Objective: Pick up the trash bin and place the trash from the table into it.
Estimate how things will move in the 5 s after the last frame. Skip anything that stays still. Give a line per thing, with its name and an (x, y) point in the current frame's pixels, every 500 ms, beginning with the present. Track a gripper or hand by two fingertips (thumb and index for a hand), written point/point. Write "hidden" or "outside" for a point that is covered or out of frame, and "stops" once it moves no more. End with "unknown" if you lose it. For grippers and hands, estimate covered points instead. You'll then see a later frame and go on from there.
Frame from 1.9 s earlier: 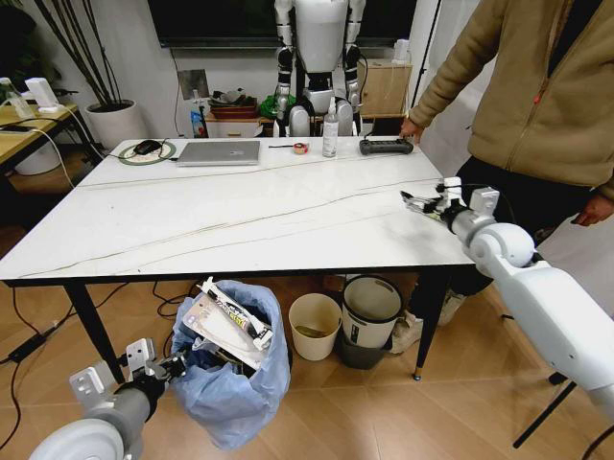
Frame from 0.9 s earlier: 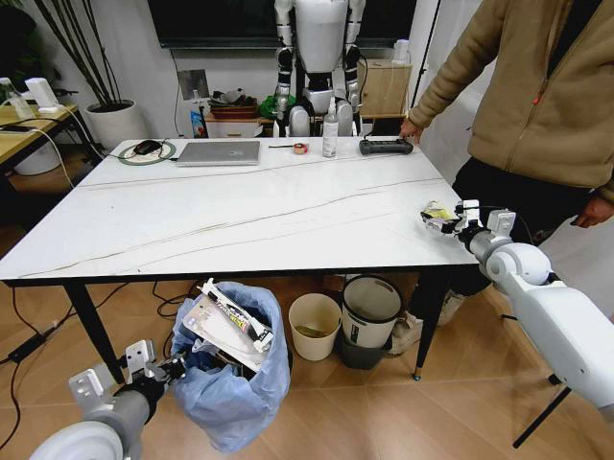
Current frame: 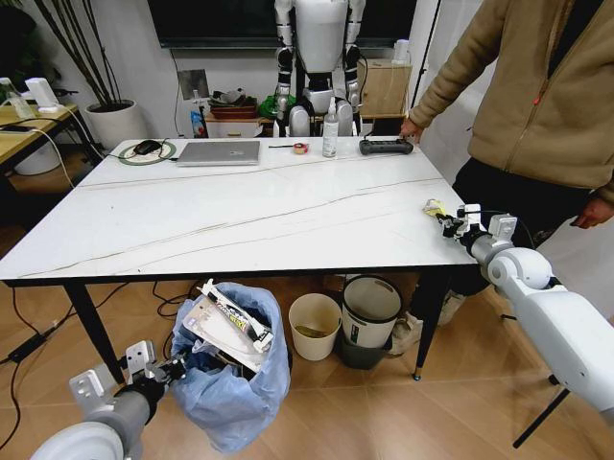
yellow snack wrapper: (436, 209) (352, 198) (248, 231) (212, 276) (191, 291) (171, 306) (179, 311) (187, 316) (193, 330) (199, 350) (201, 356)
robot's left gripper: (187, 350)/(187, 350) (186, 352)/(186, 352) (189, 350)/(189, 350) (190, 346)/(190, 346) (191, 346)/(192, 346) (191, 353)/(191, 353) (179, 360)/(179, 360) (180, 354)/(180, 354) stops
robot's right gripper: (440, 216)/(439, 216) (359, 191)/(359, 191) (251, 256)/(251, 256) (220, 294)/(220, 294) (193, 312)/(193, 313) (184, 316)/(184, 316) (196, 313)/(196, 313) (200, 318)/(196, 322) (213, 313)/(205, 323) (224, 304)/(204, 328) (239, 278)/(216, 303)

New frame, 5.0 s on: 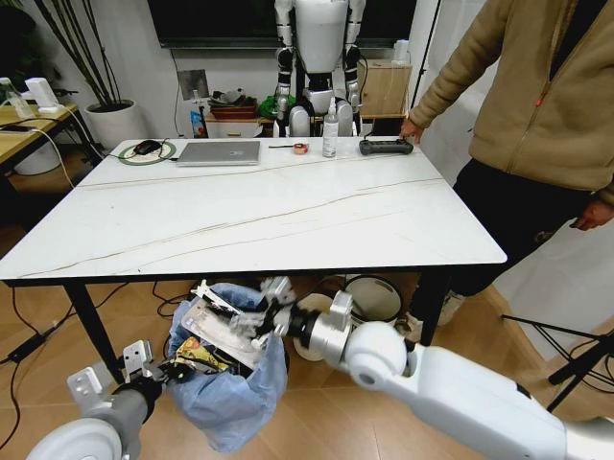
trash bin with blue liner: (227, 365) (232, 363) (226, 360) (226, 360) (225, 367) (221, 367) (220, 367) (221, 368) (222, 373) (222, 380) (222, 388)
yellow snack wrapper: (201, 356) (204, 354) (201, 351) (201, 352) (200, 360) (197, 361) (197, 361) (198, 363) (198, 367) (200, 374) (201, 382)
human hand on the left: (418, 144)/(401, 139) (418, 144)/(401, 139) (418, 144)/(401, 139) (416, 144)/(398, 139) (416, 144)/(399, 139) (416, 144)/(399, 139) (418, 138)/(401, 133) (420, 132)/(402, 127) (421, 127)/(404, 122) (423, 121)/(405, 116) (424, 116)/(406, 111)
human hand on the right: (570, 226)/(580, 230) (571, 226)/(581, 230) (574, 225)/(584, 229) (573, 222)/(583, 226) (569, 226)/(579, 229) (567, 227)/(579, 231) (570, 221)/(582, 225) (574, 215)/(585, 219) (580, 209)/(591, 213) (584, 204)/(595, 207) (588, 198)/(600, 202)
robot's left gripper: (184, 352)/(184, 351) (189, 350)/(189, 350) (183, 344)/(184, 344) (185, 343)/(185, 343) (183, 356)/(183, 356) (179, 355)/(179, 355) (179, 356)/(179, 356) (178, 357)/(178, 357) (180, 364)/(180, 364) (181, 370)/(182, 370) (183, 379)/(183, 379)
robot's right gripper: (239, 278)/(216, 303) (335, 204)/(304, 216) (460, 216)/(428, 218) (537, 258)/(495, 261) (533, 259)/(491, 263) stops

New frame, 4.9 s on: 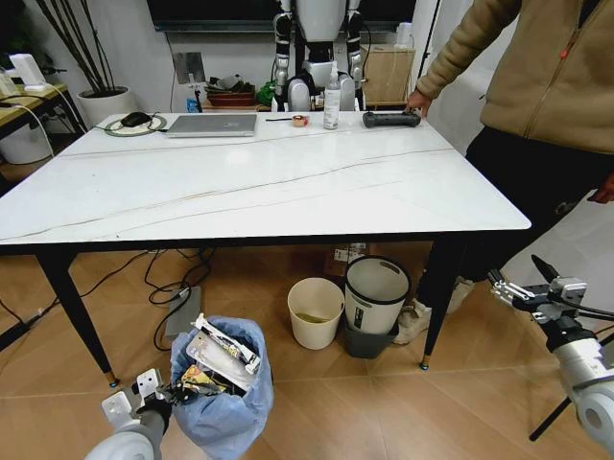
trash bin with blue liner: (222, 386) (222, 393) (223, 399) stops
yellow snack wrapper: (201, 380) (201, 386) (202, 393) (201, 393) (200, 392) (199, 390) (199, 390) (199, 390) (200, 392) (204, 390) (205, 389)
human hand on the left: (424, 117)/(406, 112) (426, 111)/(408, 106) (428, 105)/(411, 101) (430, 99)/(412, 94) (432, 93)/(414, 88) (433, 88)/(416, 83) (434, 84)/(417, 79) stops
human hand on the right: (587, 199)/(599, 203) (593, 193)/(604, 196) (599, 188)/(609, 191) (603, 182)/(612, 185) (607, 175)/(612, 177) (610, 172)/(612, 173) outside outside outside outside outside
robot's left gripper: (183, 378)/(183, 378) (184, 387)/(184, 387) (186, 396)/(186, 396) (185, 396)/(186, 396) (184, 394)/(185, 394) (184, 391)/(184, 391) (182, 390)/(182, 389) (182, 391)/(182, 391) (181, 393)/(182, 393) (173, 398)/(190, 387) (153, 399)/(185, 378)

